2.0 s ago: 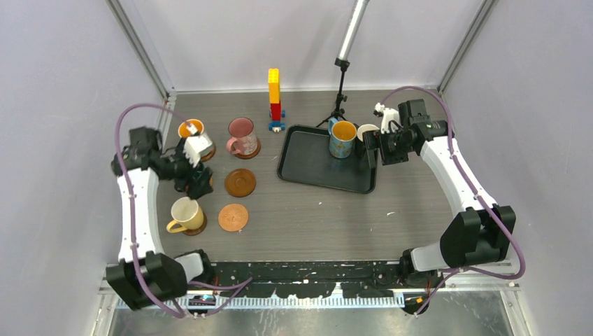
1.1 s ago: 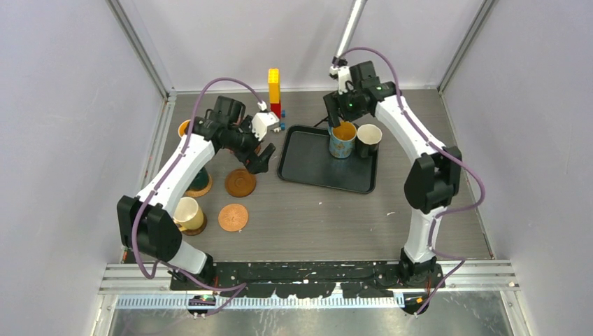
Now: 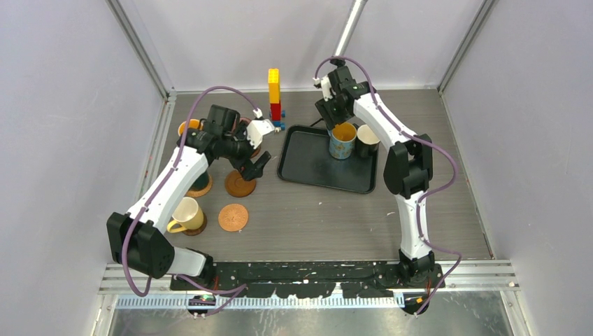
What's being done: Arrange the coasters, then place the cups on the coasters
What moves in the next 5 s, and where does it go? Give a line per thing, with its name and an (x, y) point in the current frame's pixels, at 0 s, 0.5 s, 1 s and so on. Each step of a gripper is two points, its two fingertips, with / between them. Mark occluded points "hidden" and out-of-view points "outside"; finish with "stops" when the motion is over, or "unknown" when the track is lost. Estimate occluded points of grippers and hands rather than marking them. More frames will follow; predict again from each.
blue mug with orange interior: (342, 140) (340, 150) (341, 163) (341, 163) (343, 164) (345, 164) (343, 163) (308, 152) (265, 152) (242, 169) (239, 172)
robot's left gripper: (248, 153)/(262, 174) (248, 153)/(262, 174) (257, 155)/(270, 175) (295, 152)/(304, 172) (323, 154)/(331, 173) (332, 163)/(335, 172) (328, 166)/(329, 170) (303, 154)/(306, 157) (249, 160)/(252, 164) (229, 176)/(231, 180) (226, 179)/(228, 183)
robot's right gripper: (328, 128)/(340, 121) (320, 143)/(330, 136) (312, 157)/(321, 149) (345, 147)/(358, 140) (377, 141)/(394, 139) (382, 141)/(399, 141) (382, 141)/(399, 140) (381, 141)/(398, 141) (379, 143)/(396, 144) (375, 145)/(392, 146) (373, 146)/(391, 146)

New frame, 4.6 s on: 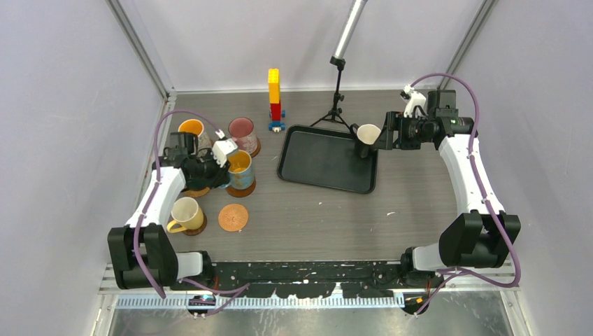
black mug with cream interior: (367, 140) (367, 140) (367, 140) (367, 140) (367, 140) (367, 140) (367, 142) (365, 148) (355, 154) (340, 160) (335, 162)
robot's left gripper: (226, 176)/(229, 180) (226, 178)/(229, 182) (226, 181)/(228, 184) (221, 176)/(230, 190) (216, 156)/(233, 177) (216, 158)/(234, 178) (216, 157)/(234, 177) (216, 154)/(234, 174) (217, 153)/(235, 171) (222, 150)/(240, 168) (271, 147)/(280, 170)
robot's right gripper: (374, 146)/(392, 146) (373, 146)/(390, 146) (373, 146)/(390, 146) (365, 146)/(383, 142) (351, 131)/(367, 121) (347, 131)/(359, 120) (350, 136)/(355, 130) (349, 143)/(351, 139) (328, 155)/(329, 152) (316, 163)/(318, 150) (335, 141)/(347, 125)

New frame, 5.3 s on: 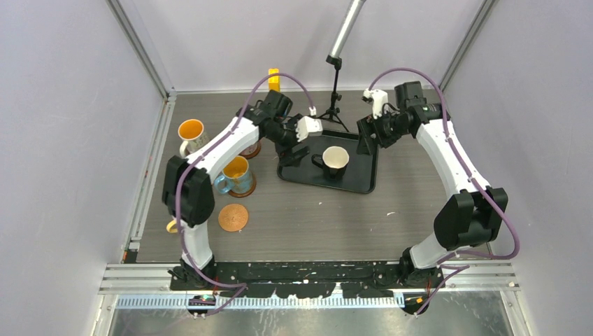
black mug with cream interior: (335, 162) (335, 163) (338, 166) (334, 166) (308, 167) (267, 179) (240, 198) (236, 202) (234, 203) (231, 207) (229, 208)
robot's left gripper: (297, 145)/(300, 166) (320, 152)/(320, 166) (324, 166)/(323, 170) (322, 167)/(322, 170) (297, 168)/(299, 171) (244, 188)/(246, 192) (224, 206)/(226, 210) (221, 207)/(224, 210) (220, 207)/(223, 212) (216, 213)/(222, 223) (212, 215)/(221, 227)
robot's right gripper: (358, 152)/(374, 142) (372, 147)/(390, 142) (372, 146)/(390, 141) (372, 145)/(389, 140) (371, 144)/(389, 141) (370, 148)/(387, 146) stops

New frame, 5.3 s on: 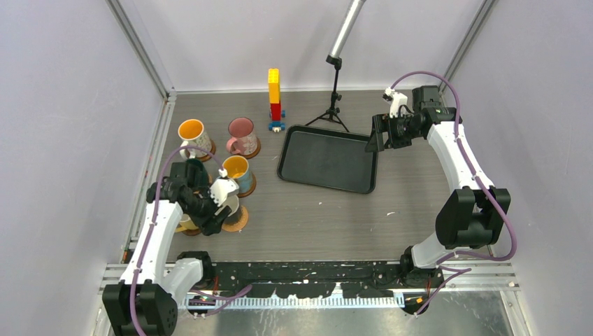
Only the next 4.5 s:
black rectangular tray: (328, 160) (328, 160) (328, 160) (328, 160) (328, 160) (330, 169) (333, 182) stops
robot's left gripper: (210, 216)/(220, 230) (210, 220)/(217, 230) (203, 206)/(216, 227) (201, 178)/(217, 197) (204, 169)/(222, 184) (204, 162)/(223, 176) (204, 162)/(223, 177) (204, 162)/(224, 177) (201, 133)/(225, 142) (205, 142)/(230, 143)
robot's right gripper: (366, 150)/(384, 147) (366, 150)/(383, 147) (358, 157)/(375, 150) (331, 185)/(341, 171) (323, 193)/(327, 185) (326, 203)/(327, 199) (333, 215)/(333, 211) (337, 225)/(337, 211) (332, 170)/(344, 152) (372, 149)/(391, 146)

